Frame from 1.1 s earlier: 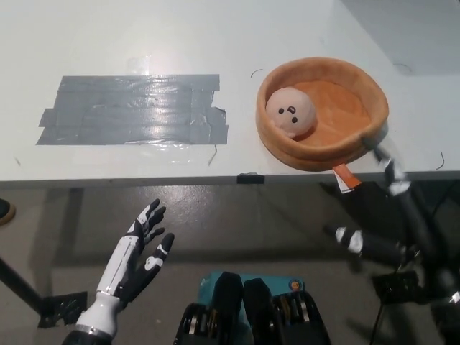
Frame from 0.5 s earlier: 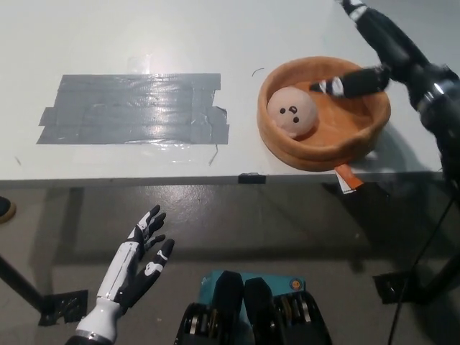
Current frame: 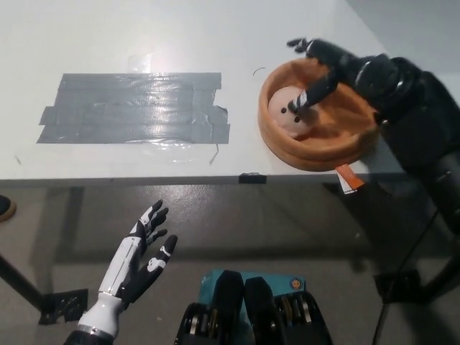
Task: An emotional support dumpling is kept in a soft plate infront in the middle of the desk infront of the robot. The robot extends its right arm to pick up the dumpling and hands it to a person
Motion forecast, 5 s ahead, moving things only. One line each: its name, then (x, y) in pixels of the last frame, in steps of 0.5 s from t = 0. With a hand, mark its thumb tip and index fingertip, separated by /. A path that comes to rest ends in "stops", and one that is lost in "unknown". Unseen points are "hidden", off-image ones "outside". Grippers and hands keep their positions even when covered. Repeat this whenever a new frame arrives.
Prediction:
pale pink plush dumpling: (293, 111) (292, 111) (292, 113) (292, 113) (290, 109) (306, 58) (318, 2) (278, 14) (257, 32) (262, 32) hidden
left robot hand: (174, 236)/(161, 201) (175, 234)/(162, 199) (175, 231)/(163, 195) (176, 229)/(163, 193) (177, 224)/(165, 187) (178, 217)/(165, 179) (178, 211)/(165, 174) stops
right robot hand: (290, 107)/(288, 44) (287, 133)/(282, 71) (293, 138)/(287, 82) (295, 140)/(288, 89) (283, 133)/(293, 86) (294, 79)/(311, 44) (304, 19)/(324, 0) (271, 42)/(293, 2) (248, 59)/(266, 7) (259, 68)/(268, 4) (265, 18)/(305, 0)
human hand: outside outside outside outside (229, 15)/(247, 62) (216, 27)/(238, 75) (210, 31)/(233, 81) (210, 24)/(234, 74) (218, 19)/(240, 69) (236, 13)/(241, 70) outside

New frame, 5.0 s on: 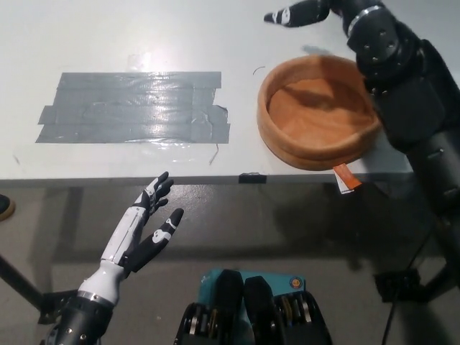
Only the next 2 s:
left robot hand: (180, 209)/(167, 173) (181, 211)/(167, 174) (180, 215)/(166, 180) (178, 227)/(165, 192) (178, 230)/(165, 195)
right robot hand: (265, 18)/(305, 0) (270, 70)/(316, 0) (303, 231)/(330, 134) (309, 274)/(336, 194) (310, 279)/(334, 202)

